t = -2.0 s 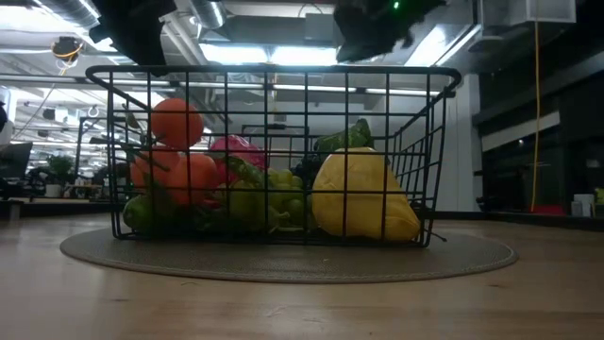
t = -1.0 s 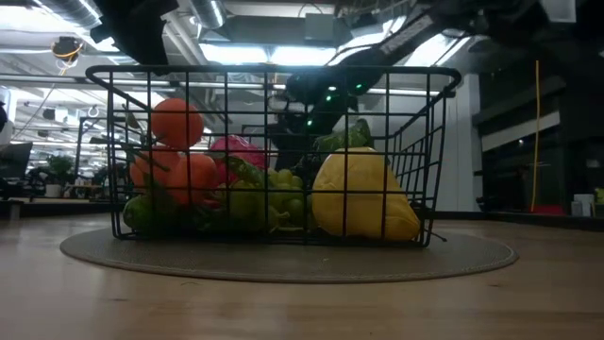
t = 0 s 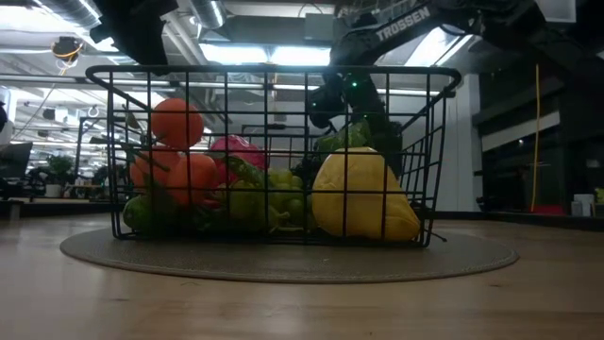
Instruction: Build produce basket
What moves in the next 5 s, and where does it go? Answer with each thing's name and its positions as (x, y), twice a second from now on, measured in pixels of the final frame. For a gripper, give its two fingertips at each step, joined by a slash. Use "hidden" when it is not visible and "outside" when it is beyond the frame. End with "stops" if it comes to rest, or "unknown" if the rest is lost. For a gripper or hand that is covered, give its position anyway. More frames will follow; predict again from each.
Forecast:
green pear: hidden hidden (433, 204) (441, 204) (441, 204) (455, 204) (490, 204) (525, 205) (545, 205) stops
black wire basket of produce: (274, 155) (274, 155) (277, 153) (277, 153) (277, 153) (276, 153) (275, 153) (274, 153) (268, 153) (261, 154) (261, 154)
round brown placemat: (289, 252) (289, 252) (293, 258) (293, 258) (293, 258) (292, 258) (290, 258) (289, 258) (282, 256) (274, 252) (274, 252)
robot's right gripper: (390, 187)/(395, 182) (327, 185)/(333, 186) (374, 212)/(375, 207) (417, 179)/(417, 174) (382, 159)/(390, 161) (424, 207)/(429, 206) (453, 185)/(457, 182) (416, 159)/(417, 169) (385, 168)/(388, 170) (453, 191)/(454, 187) (509, 206)/(525, 202)

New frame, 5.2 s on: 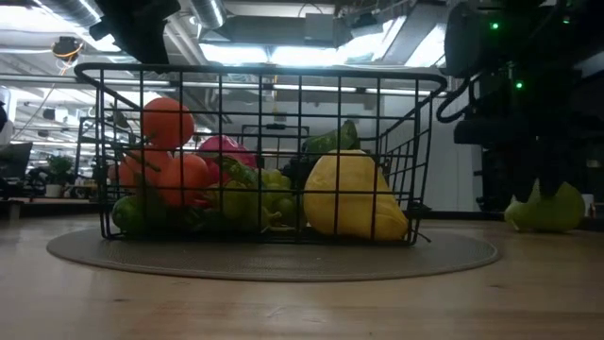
green pear: (545, 205) (545, 205) (541, 204) (539, 204) (534, 204) (555, 205) (576, 205) (586, 205) (596, 205) stops
robot's right gripper: (512, 213)/(537, 210) (493, 246)/(521, 248) (488, 242)/(514, 242) (457, 171)/(475, 164) (470, 175)/(485, 172) (508, 215)/(527, 211) (528, 228)/(545, 224) (539, 229)/(557, 223) (567, 249)/(586, 243) (526, 246)/(543, 248) (544, 245)/(555, 247)

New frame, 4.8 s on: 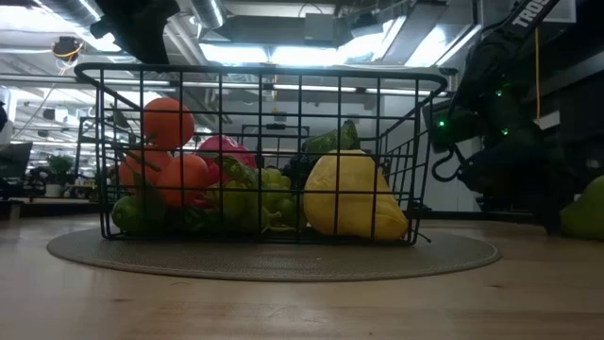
green pear: (596, 208) (596, 208) (596, 208) (590, 207) (590, 207) (519, 161) (396, 90) (331, 58) (273, 51) (249, 127) (253, 127)
robot's right gripper: (543, 245)/(555, 247) (543, 245)/(555, 247) (544, 246)/(551, 247) (529, 247)/(539, 248) (530, 247)/(538, 248) (459, 188)/(464, 191) (357, 86)/(358, 94) outside outside outside/(248, 5) outside/(283, 19)

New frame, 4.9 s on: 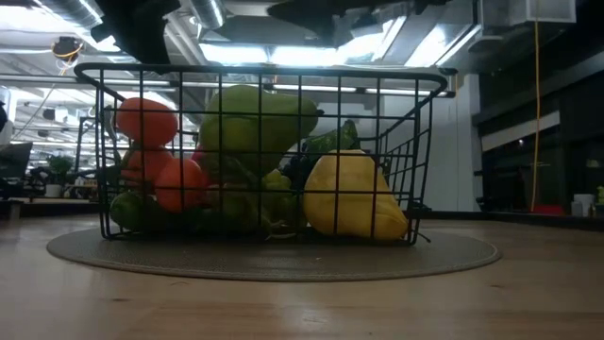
black wire basket of produce: (261, 154) (261, 154) (261, 154) (261, 154) (261, 154) (261, 154) (263, 154) (274, 154) (283, 152) stops
round brown placemat: (274, 252) (274, 252) (274, 252) (274, 252) (274, 252) (274, 252) (277, 253) (291, 255) (303, 259) stops
robot's left gripper: (166, 72)/(172, 71) (182, 66)/(187, 64) (213, 112)/(218, 109) (212, 173)/(217, 169) (208, 177)/(215, 174) (190, 174)/(197, 167) (188, 201)/(199, 194) (212, 211)/(224, 203) (228, 209)/(229, 208) (239, 170)/(239, 170) (243, 141)/(245, 139)
robot's right gripper: outside/(266, 14) (350, 76)/(364, 82) (377, 118)/(392, 119) (374, 125)/(390, 126) (374, 125)/(390, 126) (375, 125)/(390, 126) (375, 125)/(390, 126) (377, 126)/(392, 127) (379, 127)/(394, 128) (379, 127)/(394, 128) (375, 128)/(388, 131)

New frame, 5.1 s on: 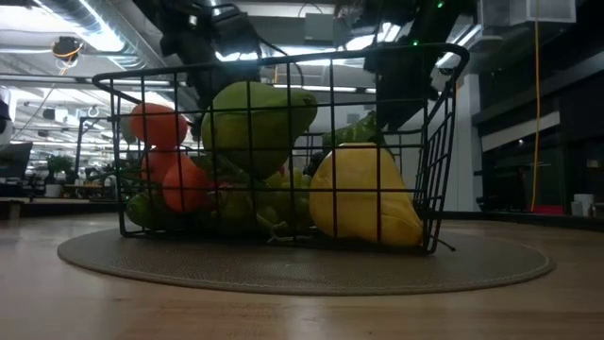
green pear: (255, 127) (248, 107) (242, 95) stops
black wire basket of produce: (284, 152) (278, 136) (273, 125) stops
round brown placemat: (306, 260) (302, 278) (300, 290) stops
robot's left gripper: (243, 149)/(245, 147) (251, 146)/(254, 141) (253, 138)/(257, 132) (234, 119)/(237, 112) (213, 66)/(215, 61) (210, 68)/(212, 63) (210, 68)/(212, 64) (210, 69)/(212, 65) (204, 75)/(206, 71) stops
robot's right gripper: (372, 135)/(385, 139) (362, 157)/(372, 161) (364, 146)/(368, 151) (354, 122)/(364, 119) (327, 182)/(329, 192) (320, 201)/(317, 212) (321, 219)/(317, 228) (328, 206)/(324, 219) (326, 205)/(320, 217) (316, 203)/(310, 213) (318, 220)/(310, 230)

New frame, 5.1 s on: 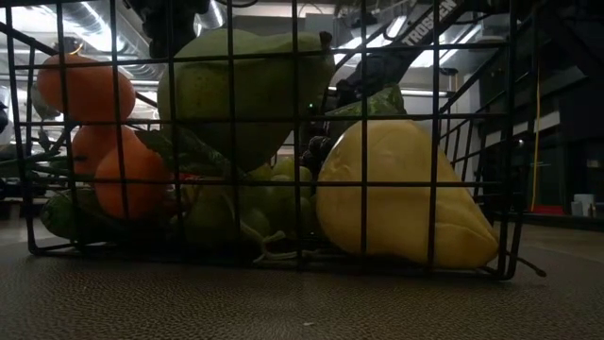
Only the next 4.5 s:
green pear: (239, 94) (239, 94) (236, 92) (236, 92) (236, 92) (236, 92) (236, 92) (236, 92) (261, 103) (309, 125)
black wire basket of produce: (271, 124) (271, 124) (269, 123) (269, 123) (269, 123) (269, 123) (269, 123) (269, 123) (287, 131) (316, 149)
round brown placemat: (299, 291) (299, 291) (298, 292) (298, 292) (298, 292) (298, 292) (298, 292) (298, 292) (303, 287) (334, 263)
dark purple vegetable: hidden hidden hidden (316, 94) (310, 66) (303, 55) (300, 144) (300, 144) (308, 155) (307, 164)
robot's right gripper: (318, 220)/(310, 230) (317, 225)/(311, 231) (295, 198)/(295, 198) (310, 140)/(310, 140) (325, 80)/(325, 81) (322, 37)/(322, 41) (325, 18)/(326, 39) (343, 46)/(344, 63) (314, 147)/(317, 151) (321, 160)/(323, 156)

